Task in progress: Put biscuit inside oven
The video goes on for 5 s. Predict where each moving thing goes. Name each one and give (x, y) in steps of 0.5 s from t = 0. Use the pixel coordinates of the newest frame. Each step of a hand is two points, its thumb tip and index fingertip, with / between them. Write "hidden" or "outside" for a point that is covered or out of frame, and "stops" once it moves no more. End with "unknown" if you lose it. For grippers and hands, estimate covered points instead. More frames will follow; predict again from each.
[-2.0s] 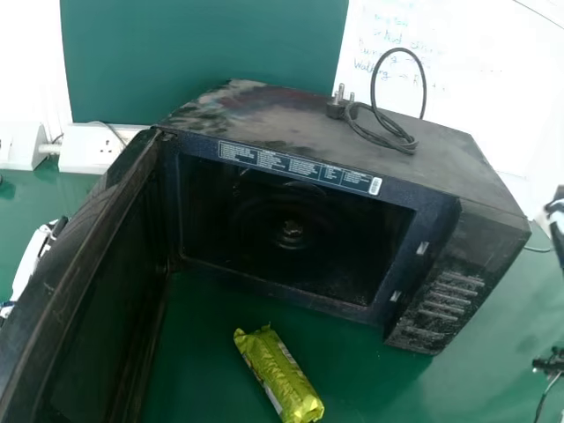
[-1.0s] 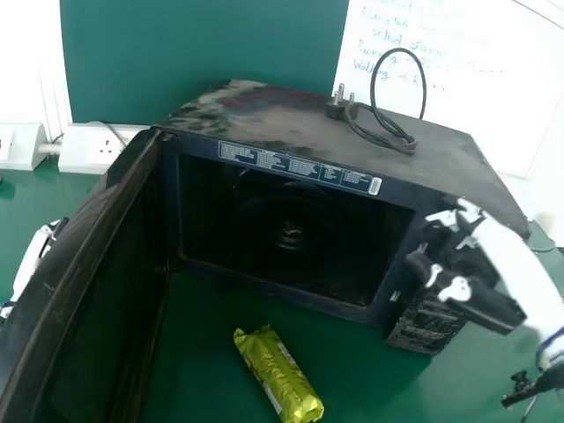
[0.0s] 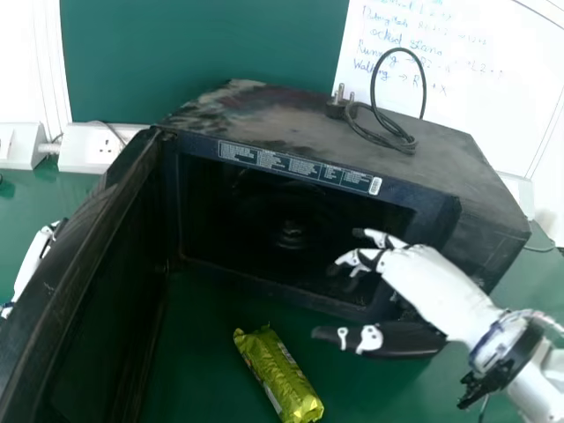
left robot hand: (92, 236)/(113, 245) (92, 236)/(113, 244) (94, 234)/(115, 243) (96, 232)/(117, 241) (97, 232)/(118, 241) (99, 231)/(120, 240) stops
right robot hand: (312, 333)/(327, 271) (297, 355)/(318, 297) (286, 372)/(313, 326) (283, 379)/(313, 336) (283, 378)/(317, 332) (270, 377)/(313, 333) (251, 383)/(298, 339) (248, 391)/(293, 348) (258, 394)/(298, 356) (261, 389)/(301, 354) (258, 388)/(299, 352)

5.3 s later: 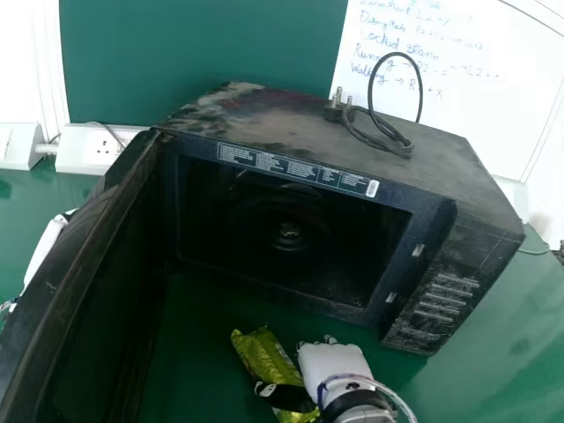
yellow-green biscuit packet: (277, 377) (274, 378) (272, 379) (269, 378) (269, 374) (268, 367) (286, 323) (287, 282) (277, 262) (271, 245) (274, 234)
black microwave door: (86, 308) (86, 308) (86, 308) (86, 308) (94, 311) (103, 313) stops
right robot hand: (256, 388)/(298, 352) (253, 388)/(293, 352) (251, 391)/(279, 356) (249, 386)/(275, 355) (251, 377)/(279, 351) (251, 367)/(283, 344) (271, 322)/(305, 299) (273, 281)/(308, 258) (265, 263)/(298, 239) (261, 247)/(291, 223) (263, 237)/(292, 214)

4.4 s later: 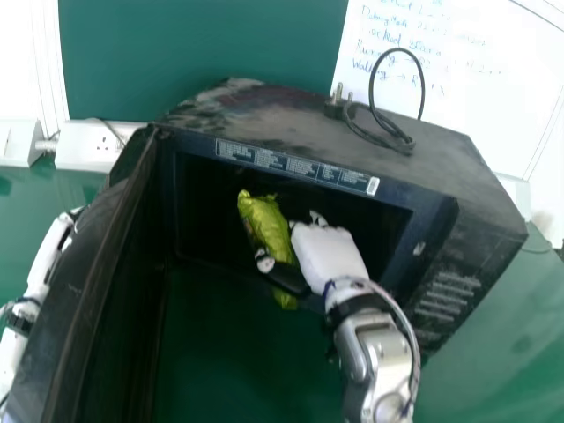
yellow-green biscuit packet: (271, 248) (273, 237) (276, 226) (279, 216) (275, 229) (266, 230) (266, 234) (266, 234) (266, 234) (279, 237) (300, 241)
black microwave door: (103, 313) (103, 313) (103, 313) (103, 313) (103, 313) (103, 313) (103, 313) (103, 313) (103, 313) (153, 312) (208, 308)
left robot hand: (104, 223)/(126, 233) (104, 224)/(126, 234) (104, 225)/(126, 234) (104, 226)/(126, 235) (104, 226)/(126, 235) (104, 226)/(126, 235) (104, 226)/(126, 235) (104, 226)/(126, 235) (104, 225)/(126, 234) (110, 227)/(136, 233) (128, 239)/(154, 246)
right robot hand: (260, 249)/(291, 226) (263, 240)/(292, 216) (265, 231)/(293, 207) (268, 221)/(293, 197) (262, 218)/(293, 194) (264, 240)/(295, 213) (270, 264)/(299, 233) (282, 273)/(319, 232) (370, 247)/(397, 212) (429, 223)/(462, 197) (474, 204)/(501, 190)

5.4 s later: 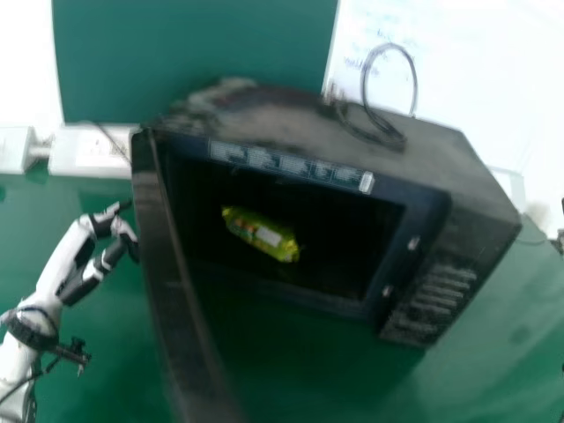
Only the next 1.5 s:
black microwave door: (182, 307) (286, 260) (295, 242) (295, 242)
left robot hand: (124, 241)/(144, 256) (148, 260)/(167, 263) (151, 264)/(169, 264) (141, 257)/(161, 259)

